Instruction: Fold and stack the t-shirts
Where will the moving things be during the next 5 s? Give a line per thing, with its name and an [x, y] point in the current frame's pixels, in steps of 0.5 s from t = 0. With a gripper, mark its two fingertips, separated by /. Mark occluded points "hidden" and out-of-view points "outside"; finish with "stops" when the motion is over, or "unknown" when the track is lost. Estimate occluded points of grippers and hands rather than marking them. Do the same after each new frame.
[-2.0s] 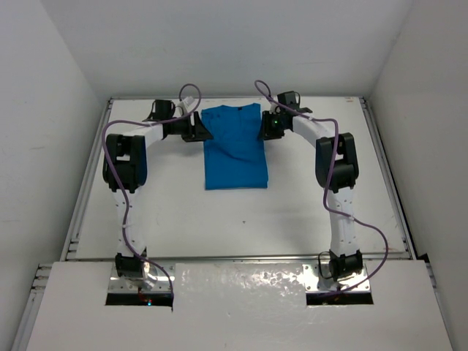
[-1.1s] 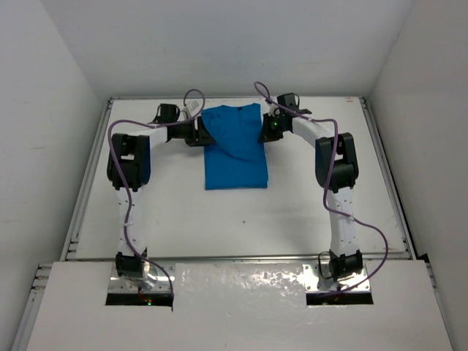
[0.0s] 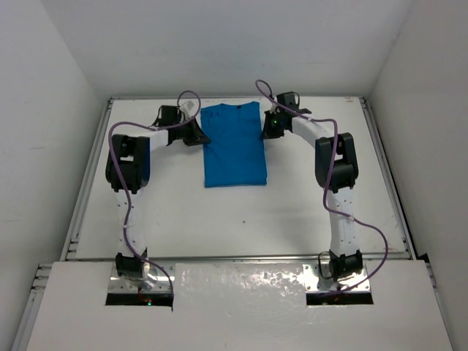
blue t-shirt: [233, 145] [233, 143] [233, 143] [233, 143] [233, 144] [232, 146] [231, 150] [228, 159] [228, 163] [227, 160] [226, 156]
robot's left gripper: [209, 141]/[210, 141] [203, 138]/[210, 135] [197, 162]/[207, 160] [200, 176]/[209, 173] [205, 174]/[214, 171] [205, 178]/[213, 176] [208, 188]/[209, 187] [203, 195]/[204, 195] [202, 180]/[203, 180] [200, 158]/[201, 157] [196, 142]/[197, 142]
robot's right gripper: [262, 137]/[262, 137] [260, 136]/[266, 136] [259, 162]/[269, 164] [257, 172]/[269, 174] [252, 174]/[263, 176] [256, 180]/[265, 181] [262, 186]/[262, 186] [265, 187]/[265, 187] [265, 177]/[266, 177] [256, 148]/[256, 148] [253, 134]/[253, 134]

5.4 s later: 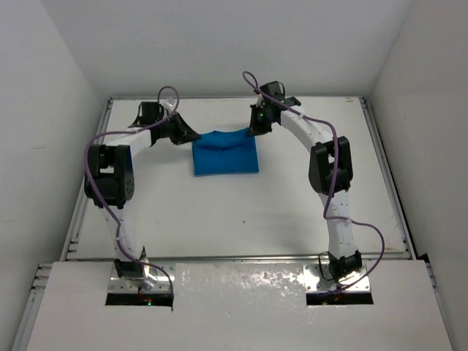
blue t-shirt: [225, 153] [226, 148] [227, 146] [227, 146] [226, 146] [227, 155] [229, 170] [230, 176] stops
robot's left gripper: [199, 138]/[200, 137] [197, 133]/[197, 132] [189, 122]/[197, 112] [195, 160]/[207, 152] [198, 158]/[209, 152] [204, 169]/[205, 168] [195, 190]/[203, 186] [197, 158]/[198, 157] [213, 165]/[214, 165] [216, 157]/[217, 156] [216, 153]/[217, 153]
robot's right gripper: [249, 135]/[249, 135] [251, 130]/[251, 130] [247, 117]/[259, 123] [255, 146]/[270, 151] [248, 156]/[261, 159] [256, 169]/[256, 169] [261, 189]/[268, 190] [257, 162]/[259, 162] [245, 169]/[245, 169] [237, 159]/[238, 159] [236, 150]/[237, 151]

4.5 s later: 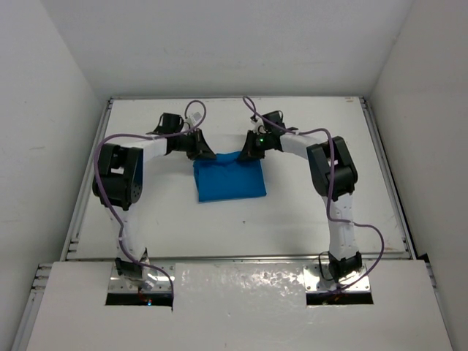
robot's left gripper: [216, 158]/[217, 157] [216, 153]/[217, 153] [218, 155]/[218, 154] [218, 160]/[219, 159] [210, 144]/[211, 143] [200, 130]/[203, 129] [202, 173]/[206, 172] [208, 182]/[209, 181] [202, 180]/[209, 179] [203, 148]/[209, 147] [204, 148]/[210, 147]
robot's right gripper: [238, 160]/[238, 160] [236, 150]/[237, 150] [234, 149]/[234, 150] [236, 156]/[236, 156] [246, 147]/[247, 148] [256, 130]/[267, 135] [266, 164]/[278, 168] [266, 166]/[269, 167] [268, 165]/[269, 166] [258, 138]/[266, 139] [256, 143]/[261, 144]

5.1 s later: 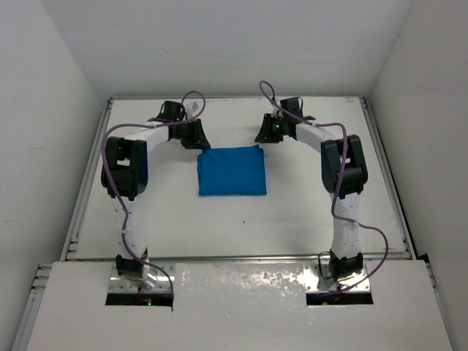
blue t-shirt: [232, 171] [232, 171] [226, 168] [226, 167] [226, 167] [228, 167] [214, 157] [186, 135] [161, 126] [148, 125] [148, 122]
robot's left gripper: [204, 148]/[210, 146] [206, 149]/[210, 148] [198, 142]/[203, 140] [180, 160]/[197, 152] [188, 169]/[203, 163] [202, 168]/[209, 166] [198, 153]/[200, 153] [168, 134]/[170, 134] [136, 133]/[137, 132] [128, 129]/[128, 128] [120, 127]/[128, 118]
robot's right gripper: [256, 141]/[260, 141] [255, 140]/[258, 141] [258, 145]/[259, 145] [270, 139]/[271, 140] [272, 144]/[273, 144] [275, 147]/[276, 147] [277, 146]/[278, 146] [281, 159]/[282, 159] stops

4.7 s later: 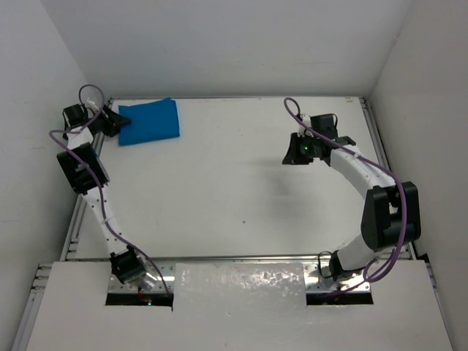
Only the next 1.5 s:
robot's left gripper: [126, 127]/[130, 121] [107, 126]/[119, 114] [140, 128]/[164, 121] [172, 147]/[195, 147]
robot's right gripper: [284, 162]/[285, 162] [284, 157]/[286, 157] [284, 153]/[308, 155] [295, 157]/[321, 161]

